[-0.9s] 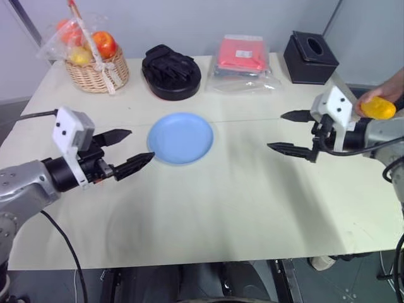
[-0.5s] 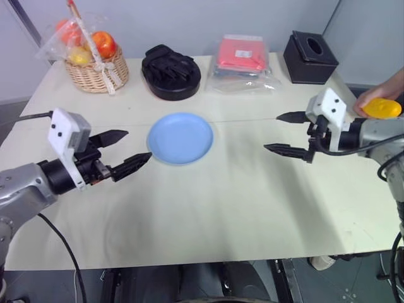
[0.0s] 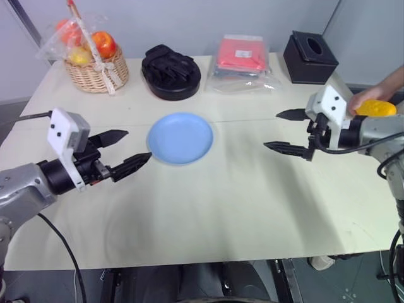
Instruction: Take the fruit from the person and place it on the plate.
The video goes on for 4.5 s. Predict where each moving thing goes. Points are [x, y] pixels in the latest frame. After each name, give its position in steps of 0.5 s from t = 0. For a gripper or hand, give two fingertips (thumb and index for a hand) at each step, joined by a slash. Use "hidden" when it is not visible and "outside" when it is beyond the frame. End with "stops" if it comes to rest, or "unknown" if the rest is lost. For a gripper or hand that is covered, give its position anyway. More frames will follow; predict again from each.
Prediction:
yellow mango: [376, 109] [353, 89] [244, 62] [220, 62] [221, 60] [218, 58] [211, 61] [194, 106] [178, 131] [174, 138]
left gripper: [129, 132]/[152, 153] [130, 132]/[154, 153] [131, 130]/[155, 153] [135, 130]/[158, 152] [137, 130]/[159, 153] [136, 131]/[160, 153] [138, 131]/[161, 153] [129, 131]/[154, 152] [120, 135]/[146, 155] [120, 137]/[146, 157]
right gripper: [276, 115]/[263, 144] [276, 115]/[263, 144] [274, 111]/[260, 140] [253, 83]/[232, 100] [237, 63]/[215, 75] [227, 52]/[205, 62] [221, 54]/[207, 61] [202, 100]/[190, 109] [185, 125]/[175, 135] [191, 117]/[179, 137]
human hand: [352, 110]/[352, 116] [332, 87]/[333, 95] [224, 54]/[230, 72] [199, 53]/[206, 72] [200, 52]/[206, 70] [198, 52]/[204, 70] [192, 52]/[196, 69] [312, 96]/[307, 92] [335, 106]/[329, 97] [337, 108]/[331, 98]

